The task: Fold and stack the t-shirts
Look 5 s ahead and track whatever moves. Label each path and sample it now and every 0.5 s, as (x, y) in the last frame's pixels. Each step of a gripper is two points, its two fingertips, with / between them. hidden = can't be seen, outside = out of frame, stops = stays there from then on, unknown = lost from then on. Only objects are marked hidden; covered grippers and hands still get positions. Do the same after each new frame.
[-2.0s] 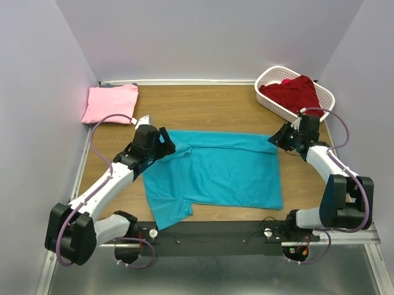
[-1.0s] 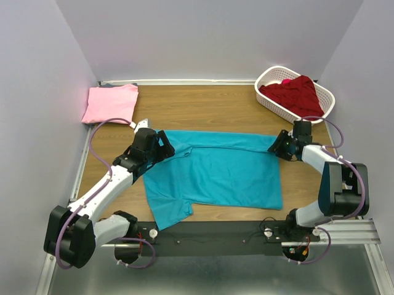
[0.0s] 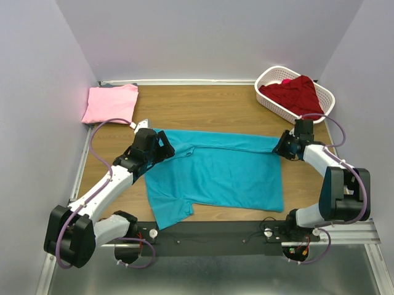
robot's left gripper: (157, 156)/(173, 149) (157, 156)/(173, 150) (157, 157)/(172, 151) (157, 159)/(172, 153) (161, 160)/(174, 154) (162, 162)/(173, 156) (163, 162)/(173, 157) (166, 161)/(171, 159) (169, 161)/(169, 161) (172, 166)/(172, 166) (169, 168)/(169, 168)
robot's right gripper: (274, 151)/(278, 153) (276, 141)/(278, 143) (272, 154)/(272, 154) (267, 146)/(270, 148) (210, 144)/(213, 145) (188, 152)/(192, 154) (189, 151)/(193, 153) (191, 152)/(191, 152) (194, 153)/(194, 153) (194, 152)/(194, 152) (197, 156)/(197, 156)

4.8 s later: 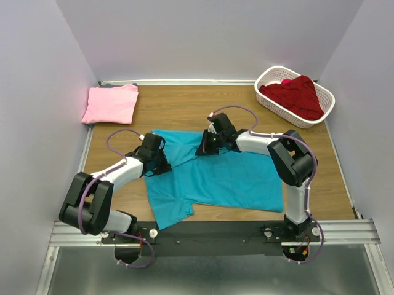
robot's left gripper: (171, 169)/(171, 169) (167, 168)/(168, 168) (145, 154)/(157, 145) (149, 141)/(158, 136) (155, 141)/(155, 141) (151, 142)/(151, 142) (145, 135)/(155, 129) (157, 130)/(163, 127) (158, 134)/(163, 132) (157, 134)/(161, 132) (153, 133)/(157, 131)
robot's right gripper: (196, 154)/(196, 154) (196, 155)/(196, 155) (205, 145)/(211, 146) (250, 130)/(255, 132) (265, 137)/(268, 139) (271, 137)/(274, 139) (272, 136)/(276, 139) (275, 148)/(281, 152) (275, 151)/(281, 155) (278, 155)/(278, 155) (279, 156)/(280, 157)

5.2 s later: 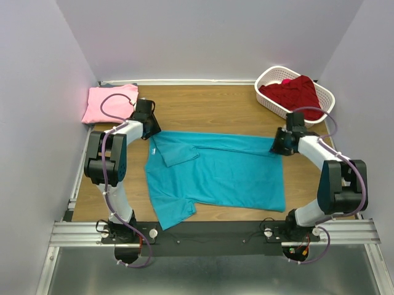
robot's right gripper: (271, 151)/(275, 152) (226, 144)/(231, 141) (207, 151)/(210, 147) (208, 149)/(210, 146) (210, 147)/(210, 147) (209, 151)/(209, 149) (217, 154)/(219, 151) (223, 153)/(225, 149) (216, 151)/(219, 147) (172, 160)/(175, 154) (168, 165)/(170, 160)

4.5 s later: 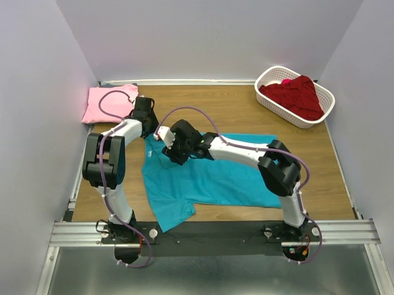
teal t-shirt: (209, 174) (209, 174) (209, 174) (208, 173) (207, 173) (207, 173) (207, 173) (206, 170) (205, 167) (204, 161) (206, 149)
robot's left gripper: (149, 132)/(157, 129) (150, 134)/(157, 131) (150, 133)/(157, 131) (150, 133)/(157, 130) (149, 133)/(157, 130) (143, 125)/(153, 120) (155, 148)/(159, 147) (150, 152)/(155, 149) (149, 139)/(155, 136) (152, 133)/(156, 130) (147, 124)/(161, 117)
robot's right gripper: (172, 160)/(175, 154) (168, 165)/(170, 160) (169, 163)/(169, 163) (168, 164)/(168, 164) (167, 170)/(169, 163) (198, 137)/(203, 132) (238, 138)/(241, 138) (262, 143)/(266, 144) (259, 136)/(263, 136) (257, 129)/(261, 130) (257, 117)/(262, 118)

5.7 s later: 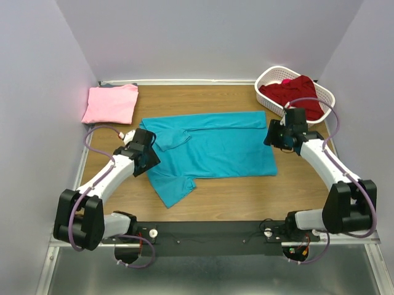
teal t-shirt: (206, 149) (206, 149) (206, 149) (206, 149) (206, 149) (206, 150) (207, 150) (206, 146) (205, 139) (205, 135) (206, 134)
robot's left gripper: (142, 171)/(155, 164) (148, 179)/(156, 174) (149, 180)/(154, 177) (152, 178)/(152, 178) (153, 178)/(153, 178) (153, 178)/(153, 178) (154, 176)/(154, 176) (151, 168)/(151, 168) (148, 149)/(148, 149) (149, 142)/(149, 142) (149, 140)/(149, 140)
robot's right gripper: (265, 142)/(277, 145) (264, 148)/(276, 150) (264, 149)/(276, 152) (267, 163)/(279, 167) (269, 169)/(280, 174) (270, 173)/(279, 177) (275, 174)/(275, 174) (275, 165)/(275, 165) (272, 146)/(272, 146) (272, 139)/(272, 139) (272, 141)/(272, 141)

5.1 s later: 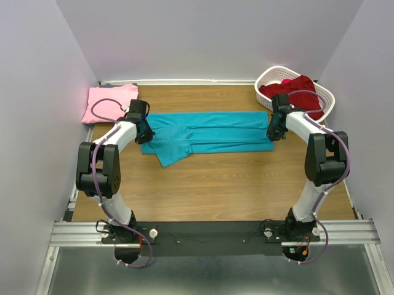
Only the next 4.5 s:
robot's left gripper: (149, 139)/(149, 139) (145, 140)/(152, 136) (141, 140)/(155, 132) (158, 168)/(168, 162) (163, 165)/(167, 163) (165, 164)/(165, 164) (163, 142)/(163, 142) (161, 124)/(161, 124) (163, 116)/(163, 116) (159, 117)/(164, 115)
robot's right gripper: (272, 140)/(272, 140) (270, 139)/(274, 140) (241, 122)/(253, 124) (202, 144)/(210, 145) (191, 148)/(197, 150) (190, 150)/(190, 150) (186, 141)/(186, 141) (188, 134)/(188, 134) (190, 131)/(190, 131) (193, 126)/(200, 127)

